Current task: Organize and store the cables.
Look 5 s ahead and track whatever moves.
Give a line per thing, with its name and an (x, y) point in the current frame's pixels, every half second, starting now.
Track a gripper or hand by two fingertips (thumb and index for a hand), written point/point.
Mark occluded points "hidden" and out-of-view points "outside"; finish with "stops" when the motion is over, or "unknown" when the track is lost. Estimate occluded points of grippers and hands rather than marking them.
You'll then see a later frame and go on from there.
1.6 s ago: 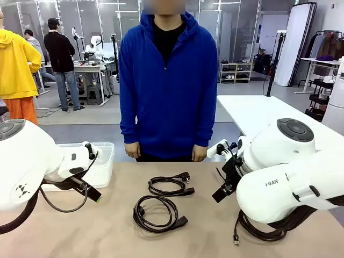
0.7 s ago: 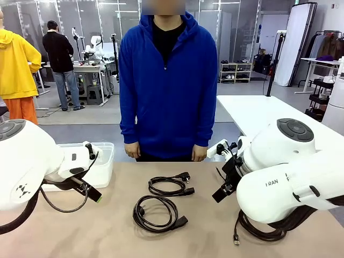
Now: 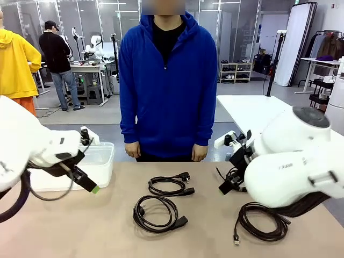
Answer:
thick black power cable: (157, 214) (157, 214) (157, 214) (157, 214) (157, 214) (157, 214) (159, 215) (158, 196) (154, 148) (178, 97) (182, 95)
hand on the left: (140, 155)/(137, 157) (140, 155)/(137, 157) (142, 154)/(139, 157) (145, 154)/(143, 156) (147, 154)/(144, 158) (145, 155)/(142, 162) (158, 187)/(156, 195) (160, 175)/(157, 182) (153, 119)/(149, 129) (168, 69)/(168, 77) (167, 72)/(170, 80)
hand on the right: (192, 159)/(196, 161) (193, 159)/(196, 161) (194, 159)/(197, 161) (198, 159)/(201, 162) (207, 160)/(210, 163) (216, 160)/(219, 163) (202, 157)/(205, 160) (198, 155)/(201, 157) (207, 156)/(211, 158) (203, 145)/(200, 148) (191, 125)/(180, 126)
robot's left gripper: (96, 189)/(81, 175) (52, 174)/(48, 159) outside outside outside outside outside outside outside outside (49, 158)/(50, 140)
robot's right gripper: (240, 178)/(222, 191) (277, 158)/(264, 171) outside outside stops

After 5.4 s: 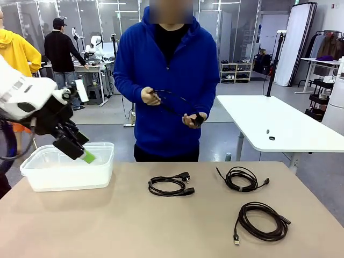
thick black power cable: (176, 106) (165, 102) (165, 108) (164, 114) (172, 115) (178, 110) (177, 108) (176, 110) (176, 110) (178, 106) (180, 108)
hand on the left: (153, 90)/(160, 99) (145, 98)/(152, 105) (150, 106)/(157, 112) (155, 114)/(161, 120) (162, 115)/(168, 120) (165, 108)/(171, 113) (165, 105)/(167, 111) (167, 111)/(169, 116) (169, 108)/(169, 113) (172, 96)/(171, 102) (171, 106)/(172, 110)
hand on the right: (190, 116)/(184, 118) (178, 108)/(164, 118) (179, 110)/(170, 120) (180, 111)/(176, 122) (187, 111)/(184, 123) (198, 108)/(189, 114) (192, 110)/(184, 107) (188, 103)/(183, 109) (186, 102)/(182, 109) (185, 104)/(180, 109) (187, 103)/(186, 108)
robot's left gripper: (92, 159)/(87, 141) (95, 161)/(91, 143) (104, 163)/(99, 146) (154, 166)/(145, 153) (175, 163)/(164, 151) (175, 159)/(163, 149) (167, 163)/(150, 155) (160, 169)/(138, 168) (161, 171)/(139, 171) (160, 176)/(138, 176) (161, 182)/(140, 183)

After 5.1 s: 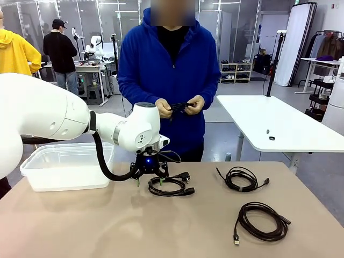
thick black power cable: (180, 109) (188, 111) (209, 105) (231, 108) (243, 110) (245, 105) (247, 107) (212, 112) (177, 116) (158, 119) (163, 120)
small bundled black power cable: (170, 185) (170, 185) (168, 185) (168, 179) (167, 160) (152, 149) (111, 132) (102, 129) (94, 125) (77, 125) (66, 135)
grey velcro cable tie: (272, 138) (272, 138) (272, 138) (272, 138) (272, 138) (271, 138) (260, 108) (221, 109) (182, 109) (162, 111) (167, 112)
hand on the left: (170, 109)/(171, 112) (183, 113)/(185, 120) (210, 102)/(210, 108) (238, 108)/(239, 113) (254, 114)/(255, 121) (270, 138)/(273, 140) (259, 108)/(260, 111) (219, 107)/(221, 110) (180, 107)/(182, 109) (160, 108)/(162, 110) (163, 106)/(166, 110)
hand on the right: (188, 103)/(187, 108) (195, 102)/(197, 108) (210, 103)/(209, 109) (230, 101)/(236, 108) (240, 102)/(248, 108) (243, 97)/(251, 99) (243, 97)/(253, 100) (212, 103)/(219, 107) (181, 108)/(185, 113) (165, 111)/(167, 116) (170, 115)/(172, 121)
robot's left gripper: (160, 183)/(139, 183) (150, 185)/(147, 185) (150, 185)/(146, 185) (150, 181)/(148, 181) (149, 151)/(147, 151) (134, 136)/(131, 136) (92, 120)/(89, 119) (83, 124)/(80, 124) (82, 120)/(79, 120) (54, 109)/(51, 109) (49, 126)/(47, 126)

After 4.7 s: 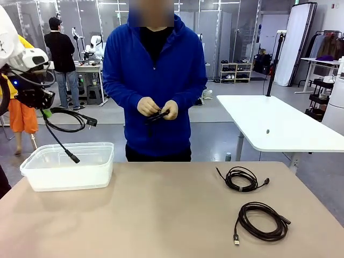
thick black power cable: (155, 119) (168, 121) (177, 126) (176, 122) (175, 118) (174, 114) stops
small bundled black power cable: (67, 126) (66, 141) (68, 167) (67, 170) (67, 173) stops
grey velcro cable tie: (160, 111) (171, 113) (183, 116) (180, 111) (178, 106) (175, 103) stops
hand on the left: (157, 109)/(160, 111) (167, 105)/(170, 109) (179, 105)/(183, 113) (178, 104)/(182, 112) (176, 104)/(180, 112) (175, 105)/(176, 110) (175, 102)/(176, 105) (173, 103)/(175, 109) stops
hand on the right: (162, 111)/(164, 117) (175, 118)/(178, 124) (184, 123)/(188, 127) (183, 118)/(186, 123) (181, 113)/(184, 118) (180, 108)/(182, 113) (180, 104)/(179, 110) (180, 108)/(175, 114) stops
robot's left gripper: (49, 115)/(47, 115) (48, 134)/(46, 134) (49, 162)/(47, 162) (53, 160)/(44, 160) (58, 156)/(37, 156) (57, 152)/(36, 153) (57, 153)/(36, 153) (57, 153)/(36, 153) (60, 138)/(40, 137) (40, 136)/(22, 135) outside

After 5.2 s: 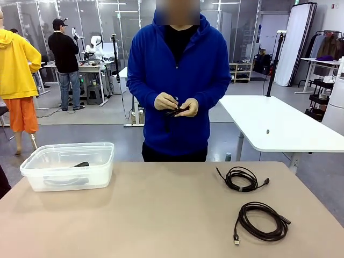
thick black power cable: (174, 114) (172, 111) (171, 110) (173, 109) (174, 109) (175, 109) (174, 110) (174, 111) (175, 112) (178, 112) (187, 113)
grey velcro cable tie: (176, 102) (171, 99) (170, 98) (172, 99) (174, 101) (176, 102) (177, 104) (179, 106) (178, 108) (181, 110) (189, 109)
hand on the left: (177, 103)/(177, 108) (173, 101)/(175, 106) (173, 100)/(173, 105) (174, 100)/(173, 104) (175, 99)/(173, 102) (175, 100)/(174, 103) (176, 103)/(175, 107) (177, 107)/(175, 112) (177, 106)/(177, 110) (181, 106)/(180, 110) (189, 108)/(190, 112)
hand on the right: (181, 108)/(175, 116) (178, 104)/(174, 108) (176, 103)/(173, 106) (176, 101)/(174, 104) (176, 99)/(175, 102) (177, 98)/(176, 102) (178, 102)/(176, 106) (179, 106)/(176, 111) (179, 109)/(177, 113) (182, 109)/(180, 113) (190, 107)/(189, 112)

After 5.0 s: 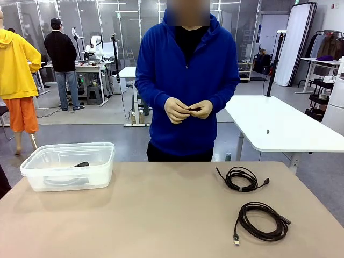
thick black power cable: (187, 113) (192, 118) (194, 126) (185, 149) (175, 172) (167, 189) (161, 199) (159, 203) stops
grey velcro cable tie: (189, 109) (191, 117) (190, 127) (177, 149) (163, 170) (152, 188) (145, 199) (142, 204) stops
hand on the left: (189, 108)/(190, 112) (192, 115)/(192, 120) (192, 125)/(191, 131) (178, 145)/(181, 149) (164, 165)/(170, 167) (158, 175)/(166, 176) (163, 169)/(170, 172) (162, 165)/(162, 169) (160, 162)/(156, 165) (156, 152)/(154, 155) (150, 140)/(148, 144)
hand on the right: (190, 107)/(189, 112) (195, 114)/(194, 121) (199, 122)/(199, 129) (203, 131)/(202, 137) (206, 140)/(204, 145) (210, 146)/(208, 150) (212, 147)/(213, 152) (215, 151)/(217, 155) (215, 156)/(218, 159) (223, 172)/(229, 176) (234, 192)/(246, 200)
robot's left gripper: outside outside outside outside outside outside outside outside (22, 168)/(21, 156) (51, 175)/(50, 163) (104, 198)/(95, 188)

